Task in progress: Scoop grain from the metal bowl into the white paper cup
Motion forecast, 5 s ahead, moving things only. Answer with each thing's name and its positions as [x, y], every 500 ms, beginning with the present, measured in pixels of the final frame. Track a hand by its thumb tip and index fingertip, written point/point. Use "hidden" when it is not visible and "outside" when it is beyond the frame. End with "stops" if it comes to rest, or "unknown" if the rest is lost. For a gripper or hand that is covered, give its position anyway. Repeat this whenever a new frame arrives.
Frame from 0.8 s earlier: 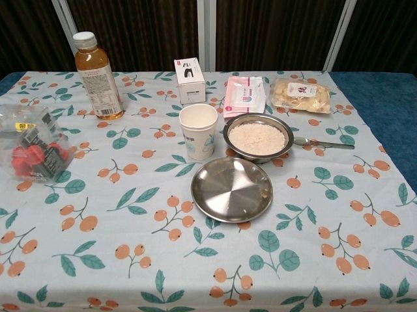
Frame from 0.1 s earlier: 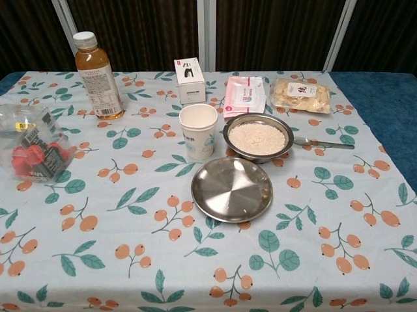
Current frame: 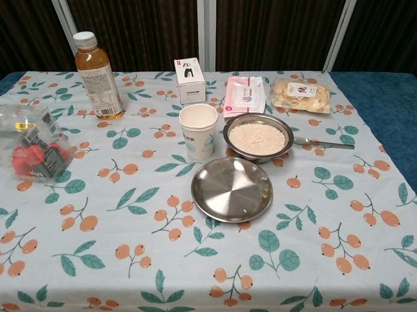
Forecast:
metal spoon: [322, 144] [322, 144] [322, 144] [322, 144] [322, 143] [324, 133] [304, 121] [281, 127] [271, 131] [272, 126] [277, 112]
five-fingered robot hand: outside [381, 134]/[369, 114] [351, 143]/[348, 131] [332, 149]/[336, 142] [329, 149]/[336, 144] [334, 139]/[341, 133] [320, 121]/[317, 117] [297, 122]/[289, 120] [286, 126]/[278, 124] [287, 124]/[279, 120] [294, 114]/[292, 109]

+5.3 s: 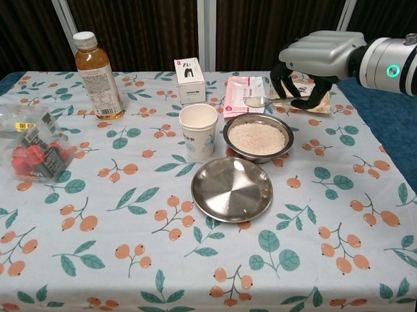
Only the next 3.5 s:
metal spoon: [276, 101] [235, 97] [213, 98] [200, 96] [204, 90] [213, 85] [222, 94] [231, 131]
five-fingered robot hand: [292, 103]/[298, 97] [252, 96]/[253, 90] [229, 90]/[220, 87] [212, 84]/[203, 81] [214, 78]/[204, 76] [225, 72]/[214, 70] [236, 81]/[225, 79] [247, 128]/[248, 119]

